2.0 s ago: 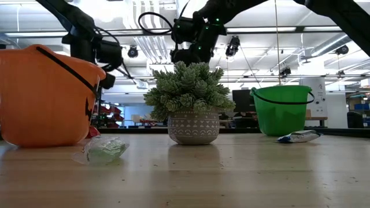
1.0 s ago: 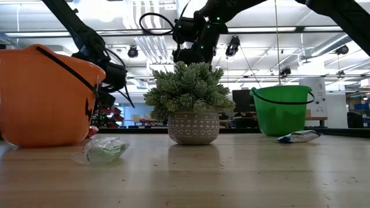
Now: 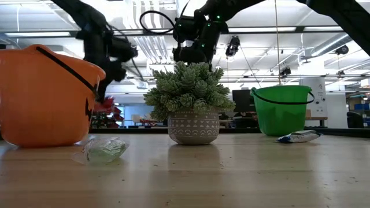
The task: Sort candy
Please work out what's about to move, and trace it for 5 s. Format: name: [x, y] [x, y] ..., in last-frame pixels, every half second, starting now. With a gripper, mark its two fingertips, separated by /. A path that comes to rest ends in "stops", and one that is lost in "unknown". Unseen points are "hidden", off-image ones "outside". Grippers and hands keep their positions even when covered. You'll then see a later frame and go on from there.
small red candy packet: [104, 105] [112, 77] [112, 63] [118, 50] [128, 36] [131, 34] [131, 34] [132, 34] [162, 47] [211, 57] [254, 66]
robot's left gripper: [99, 107]/[99, 107] [110, 81]/[110, 81] [109, 66]/[109, 66] [117, 51]/[117, 51] [129, 37]/[129, 37] [132, 39]/[132, 39] [133, 38]/[133, 38] [123, 35]/[122, 33] [115, 39]/[112, 34] [116, 43]/[115, 38] [116, 43]/[115, 37]
robot's right gripper: [188, 94]/[191, 96] [164, 62]/[167, 67] [148, 38]/[151, 42] [134, 18]/[140, 31] [132, 17]/[139, 30] [132, 23]/[139, 35] [136, 30]/[137, 31] [135, 28]/[135, 28] [153, 41]/[154, 42] [219, 57]/[219, 57] [250, 66]/[250, 66]

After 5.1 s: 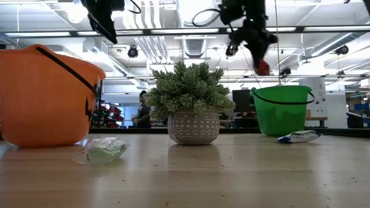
robot's left gripper: [115, 43]/[115, 37] [112, 46]/[113, 43] [111, 48]/[113, 45] [112, 49]/[112, 45] [106, 47]/[105, 42] [105, 44]/[102, 40] [102, 40]/[99, 36] [98, 34]/[96, 29] [99, 33]/[97, 29] [98, 33]/[95, 29] [96, 34]/[93, 30]
robot's right gripper: [258, 68]/[258, 68] [280, 82]/[280, 82] [279, 82]/[280, 82] [263, 54]/[267, 57] [267, 23]/[270, 29] [306, 9]/[312, 15] outside outside outside outside outside

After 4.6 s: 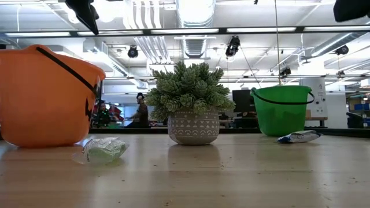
red and white candy packet: hidden hidden hidden hidden hidden hidden hidden hidden [362, 34] [335, 43] [296, 57]
robot's left gripper: [97, 34]/[94, 29] [96, 34]/[93, 30] [95, 34]/[93, 30] [96, 34]/[95, 29] [98, 36]/[97, 31] [100, 39]/[100, 34] [99, 39]/[99, 34] [99, 39]/[99, 34] [96, 39]/[96, 34] stops
robot's right gripper: outside outside outside outside outside outside outside outside outside [325, 41]/[326, 42] [286, 55]/[287, 55]

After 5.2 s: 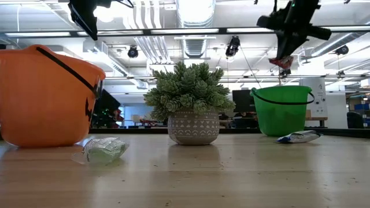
red and white candy packet: [282, 62] [282, 77] hidden hidden hidden hidden hidden hidden hidden hidden hidden
robot's left gripper: [95, 40]/[95, 34] [96, 40]/[95, 35] [96, 40]/[95, 34] [98, 34]/[95, 26] [102, 3]/outside [120, 9]/outside [139, 31]/[152, 16] [127, 53]/[148, 43] [119, 49]/[144, 38] [109, 86]/[138, 80] [102, 100]/[133, 96]
robot's right gripper: [280, 61]/[281, 61] [279, 80]/[280, 80] [264, 73]/[273, 74] [246, 42]/[254, 48] [245, 40]/[254, 46] [253, 42]/[262, 47] [275, 39]/[278, 43] [280, 35]/[281, 39] stops

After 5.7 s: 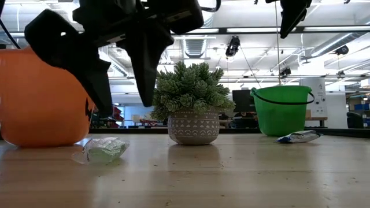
green candy in clear wrapper: [103, 151] [103, 151] [103, 151] [112, 151] [137, 117] [117, 76] [84, 36] [65, 12] hidden hidden hidden
robot's left gripper: [112, 116]/[146, 108] [109, 124]/[143, 117] [99, 130]/[134, 124] [107, 161]/[137, 158] [129, 144]/[130, 144] [119, 14]/[119, 14] outside [58, 28]/[58, 28] [50, 58]/[50, 58] [50, 50]/[49, 44] [58, 36]/[53, 28]
robot's right gripper: [282, 35]/[282, 39] [282, 35]/[282, 39] [282, 35]/[282, 39] [281, 35]/[281, 39] [280, 35]/[280, 39] [280, 35]/[280, 39] [278, 34]/[280, 39] [277, 35]/[279, 39] [274, 40]/[276, 44] [274, 33]/[276, 40] [279, 28]/[277, 40]

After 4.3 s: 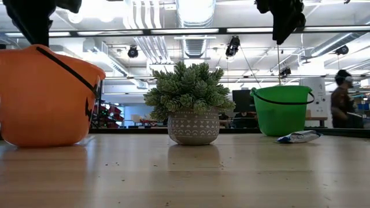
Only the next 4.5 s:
blue and white candy bar: [299, 137] [299, 137] [299, 137] [299, 137] [299, 137] [298, 136] [292, 119] [262, 60] [209, 10] hidden
robot's left gripper: [45, 56]/[47, 52] [55, 42]/[51, 35] [60, 30]/[55, 22] [60, 30]/[56, 22] [59, 30]/[55, 22] [59, 30]/[55, 22] [59, 30]/[55, 22] [68, 15]/[63, 5] [106, 9]/[107, 3] outside
robot's right gripper: [275, 41]/[278, 45] [276, 19]/[276, 30] [279, 55]/[272, 63] [287, 97]/[277, 103] [310, 127]/[298, 130] [307, 138]/[298, 140] [306, 125]/[305, 125] [271, 62]/[271, 62] [200, 4]/[200, 4] outside

